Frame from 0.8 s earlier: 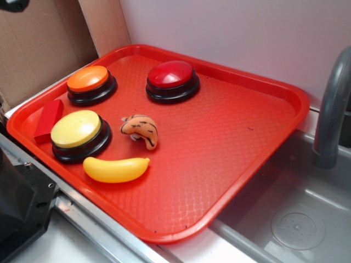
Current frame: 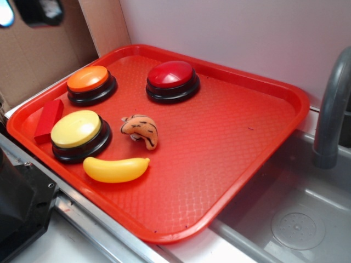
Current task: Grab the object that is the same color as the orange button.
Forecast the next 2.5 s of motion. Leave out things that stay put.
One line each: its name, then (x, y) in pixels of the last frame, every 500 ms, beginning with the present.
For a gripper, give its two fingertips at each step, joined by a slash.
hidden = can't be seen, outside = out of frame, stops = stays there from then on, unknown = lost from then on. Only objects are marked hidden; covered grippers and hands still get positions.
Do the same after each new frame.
orange striped plush tiger: (140, 130) (140, 130) (140, 130) (142, 131) (140, 126) (121, 79)
robot's right gripper: (15, 33)/(55, 30) (69, 83)/(117, 68) (115, 118)/(159, 105) (129, 142)/(170, 131) (135, 142)/(166, 137) (123, 89)/(150, 97)

